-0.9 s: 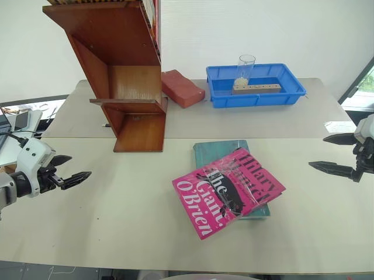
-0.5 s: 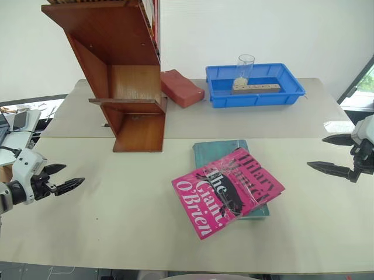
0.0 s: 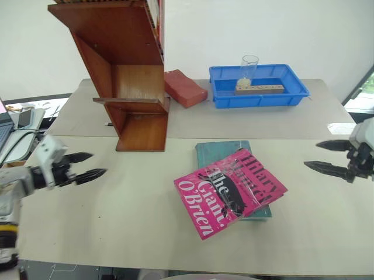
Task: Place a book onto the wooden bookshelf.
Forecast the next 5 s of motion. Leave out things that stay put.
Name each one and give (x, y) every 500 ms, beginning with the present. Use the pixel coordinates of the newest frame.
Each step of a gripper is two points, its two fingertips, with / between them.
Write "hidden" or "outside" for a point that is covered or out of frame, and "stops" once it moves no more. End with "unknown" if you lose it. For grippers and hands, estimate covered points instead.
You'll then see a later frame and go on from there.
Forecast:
pink book: (226, 191) (226, 191) (221, 189) (213, 183) (211, 179) (231, 105) (196, 70) (148, 87) (127, 89) stops
left gripper: (93, 155)/(108, 170) (157, 158)/(165, 167) (190, 174)/(189, 178) (195, 180)/(192, 184) (192, 179)/(189, 183) (199, 123)/(194, 125) (161, 69)/(160, 73) (119, 82)/(117, 87) (105, 75)/(109, 104) (79, 84)/(97, 119) (84, 128)/(103, 155)
right gripper: (316, 145)/(303, 163) (287, 199)/(285, 204) (266, 192)/(266, 194) (248, 173)/(248, 175) (245, 167)/(244, 169) (279, 155)/(278, 156) (281, 127)/(280, 128) (270, 96)/(269, 98) (268, 98)/(267, 100) (263, 103)/(261, 111) (265, 100)/(258, 129)

